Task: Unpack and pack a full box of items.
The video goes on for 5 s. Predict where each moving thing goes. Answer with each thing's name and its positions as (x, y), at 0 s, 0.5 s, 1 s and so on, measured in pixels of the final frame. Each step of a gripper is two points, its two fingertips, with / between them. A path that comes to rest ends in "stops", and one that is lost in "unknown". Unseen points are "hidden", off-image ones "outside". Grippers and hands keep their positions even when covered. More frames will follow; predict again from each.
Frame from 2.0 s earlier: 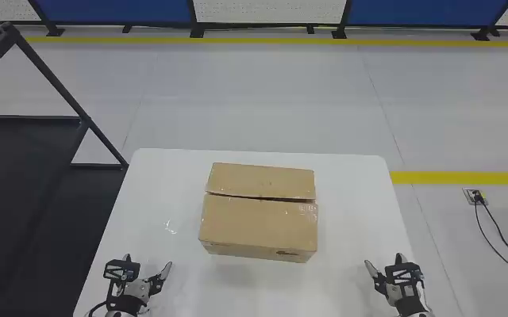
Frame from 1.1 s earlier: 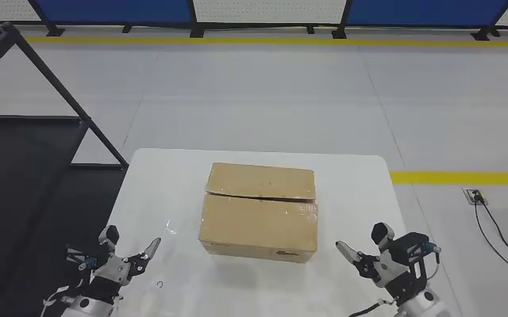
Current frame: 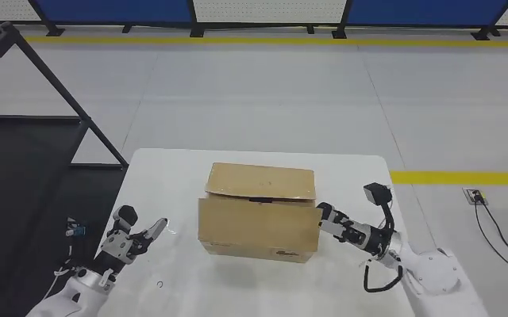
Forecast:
brown cardboard box: (260, 212) (257, 224) (256, 228) (256, 228) (256, 228) (256, 228) (257, 224) (258, 217) (257, 223) (257, 216) (256, 216)
robot's left gripper: (127, 208)/(167, 222) (149, 209)/(186, 233) (173, 228)/(207, 259) (171, 228)/(207, 255) (171, 228)/(207, 255) (171, 228)/(207, 255) (171, 228)/(207, 255) (171, 228)/(207, 255) (171, 228)/(207, 255) (161, 221)/(195, 241) (143, 219)/(168, 226)
robot's right gripper: (321, 227)/(315, 210) (331, 301)/(313, 256) (317, 307)/(311, 269) (320, 257)/(316, 240) (303, 206)/(302, 218) (308, 162)/(301, 179) (307, 154)/(301, 170) (297, 125)/(303, 149) (288, 128)/(300, 153) (267, 147)/(269, 166) (266, 156)/(270, 177)

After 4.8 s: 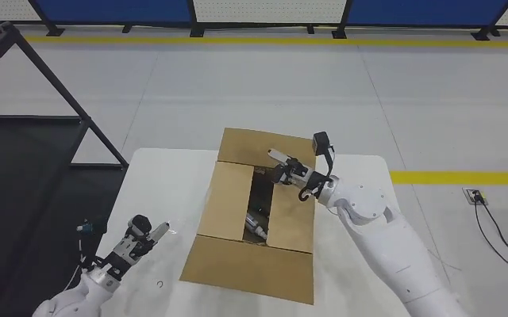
brown cardboard box: (256, 216) (256, 216) (256, 216) (253, 215) (251, 214) (248, 213) (246, 213) stops
robot's left gripper: (144, 218)/(169, 226) (151, 222)/(187, 230) (167, 223)/(205, 235) (166, 226)/(204, 239) (143, 226)/(178, 234) (137, 219)/(176, 230) (136, 207)/(175, 214) (121, 217)/(159, 215) (133, 224)/(170, 222) (110, 205)/(149, 206) (158, 178)/(190, 204)
robot's right gripper: (270, 151)/(274, 172) (251, 173)/(258, 193) (240, 179)/(255, 197) (234, 180)/(249, 198) (223, 159)/(230, 180) (182, 163)/(195, 184) (174, 175)/(184, 194) (212, 152)/(212, 165) (266, 159)/(257, 169) (280, 171)/(270, 180) (318, 193)/(302, 195)

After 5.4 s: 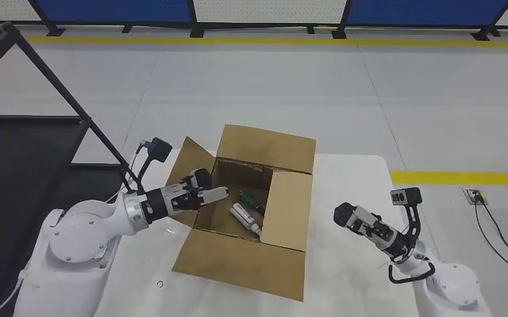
brown cardboard box: (244, 212) (244, 212) (247, 211) (252, 210) (255, 210) (258, 210) stops
robot's left gripper: (208, 176)/(227, 192) (224, 187)/(236, 188) (259, 207)/(281, 200) (285, 194)/(306, 193) (315, 188)/(341, 191) (330, 194)/(359, 198) (311, 154)/(330, 159) (157, 143)/(156, 150) (120, 165)/(107, 170) (84, 172)/(56, 165) (91, 185)/(65, 180)
robot's right gripper: (357, 210)/(336, 210) (359, 221)/(332, 215) (377, 243)/(348, 232) (377, 254)/(346, 237) (379, 285)/(340, 250) (372, 276)/(338, 246) (355, 239)/(346, 232) (351, 230)/(345, 232) (352, 224)/(345, 227) (338, 227)/(339, 231) (270, 237)/(297, 214)

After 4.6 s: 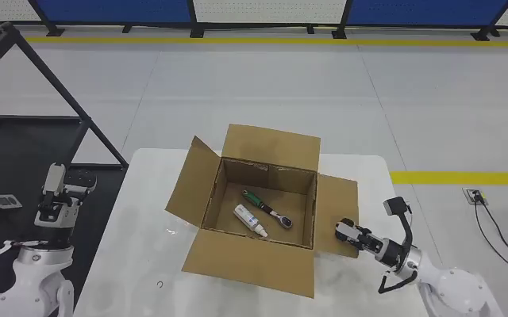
small white bottle: (250, 220) (250, 220) (250, 220) (250, 220) (250, 220) (250, 220) (252, 221) (250, 215) (261, 203) (303, 192) (344, 181)
robot's left gripper: (84, 172)/(55, 166) (92, 188)/(66, 183) (93, 190)/(66, 186) (102, 190)/(74, 188) (98, 194)/(68, 193) (100, 193)/(71, 193) (95, 194)/(65, 195) (93, 195)/(63, 196) (107, 193)/(82, 193) (119, 192)/(96, 192) (127, 190)/(107, 189)
robot's right gripper: (338, 227)/(338, 226) (252, 235)/(283, 211) (233, 229)/(267, 207) (212, 226)/(246, 194) (224, 219)/(256, 196) (235, 221)/(252, 207) (239, 221)/(256, 208) (241, 216)/(249, 210) (231, 200)/(239, 194) (234, 186)/(244, 179) (317, 166)/(333, 163)

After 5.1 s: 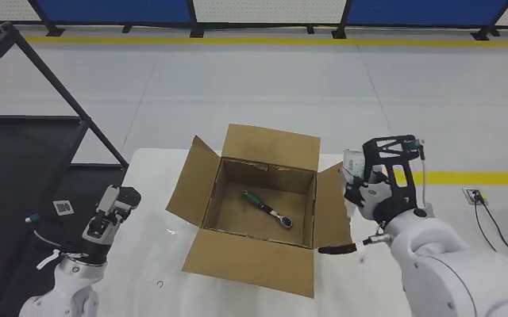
small white bottle: (352, 179) (364, 212) (372, 230) (374, 227) hidden hidden hidden hidden hidden hidden hidden
robot's left gripper: (131, 190)/(112, 188) (129, 183)/(110, 182) (133, 183)/(117, 181) (132, 184)/(117, 182) (133, 183)/(117, 182) (119, 188)/(96, 187) (97, 196)/(67, 198) (95, 196)/(64, 198) (91, 198)/(58, 200) (88, 200)/(56, 203) (88, 200)/(55, 204)
robot's right gripper: (340, 170)/(356, 168) (371, 215)/(382, 217) (367, 227)/(376, 230) (362, 222)/(385, 229) (365, 203)/(395, 208) (313, 176)/(347, 158) (244, 212)/(269, 184) (252, 216)/(271, 201) (259, 213)/(276, 201) (260, 218)/(275, 207) (261, 222)/(275, 211)

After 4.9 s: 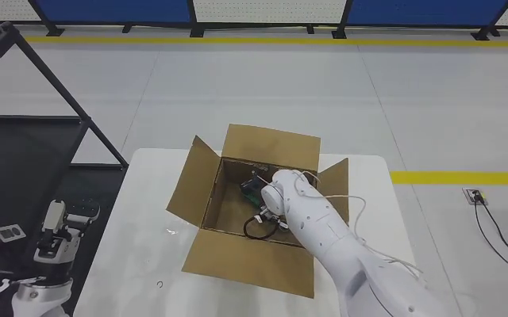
green-handled ratchet wrench: (267, 211) (258, 197) (253, 184) (258, 176) (311, 165) (361, 204) (361, 238) (356, 242) stops
robot's left gripper: (87, 200)/(55, 203) (88, 200)/(56, 203) (98, 196)/(68, 199) (116, 192)/(92, 194) (123, 191)/(100, 192) (143, 185)/(125, 185) (146, 183)/(132, 183) (139, 186)/(124, 187) (139, 186)/(123, 187) (118, 183)/(93, 187) (97, 190)/(72, 194)
robot's right gripper: (260, 222)/(275, 211) (264, 210)/(265, 209) (251, 189)/(252, 189) (236, 162)/(237, 161) (290, 172)/(291, 171) (378, 208)/(380, 208) (351, 249)/(352, 250) (355, 247)/(356, 248) (350, 242)/(363, 248) (345, 204)/(354, 206) (326, 201)/(353, 198)

